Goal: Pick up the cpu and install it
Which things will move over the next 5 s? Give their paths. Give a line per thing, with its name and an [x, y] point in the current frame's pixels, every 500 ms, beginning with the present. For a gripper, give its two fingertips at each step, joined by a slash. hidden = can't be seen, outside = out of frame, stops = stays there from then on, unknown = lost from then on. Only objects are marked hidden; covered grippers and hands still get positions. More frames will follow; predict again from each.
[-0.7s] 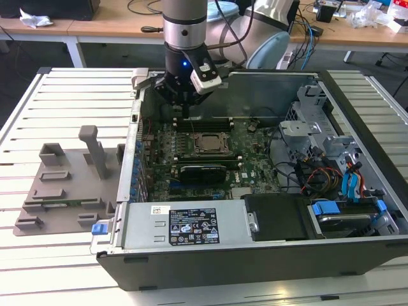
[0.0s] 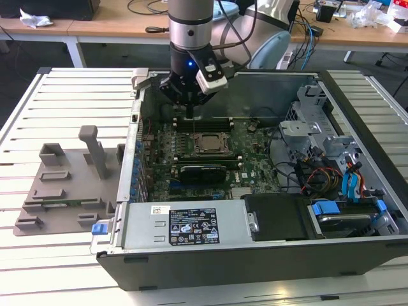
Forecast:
metal CPU socket lever: [194, 126] [199, 126] [202, 126] [203, 126] [204, 126] [205, 126] [205, 126] [209, 130] [210, 132] stops
gripper: [190, 117]/[189, 117] [192, 117]/[192, 117] [195, 119]/[195, 119] [195, 123]/[195, 123] [195, 127]/[195, 127] [196, 127]/[196, 127] [204, 128]/[204, 128] [210, 130]/[210, 130] [215, 132]/[214, 132] stops

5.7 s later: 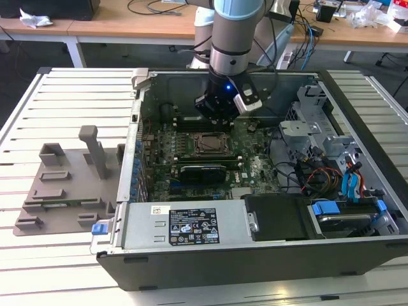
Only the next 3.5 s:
gripper: [218, 130]/[218, 130] [219, 135]/[219, 135] [220, 140]/[219, 140] [220, 144]/[220, 144] [221, 141]/[221, 141] [222, 132]/[222, 132] stops

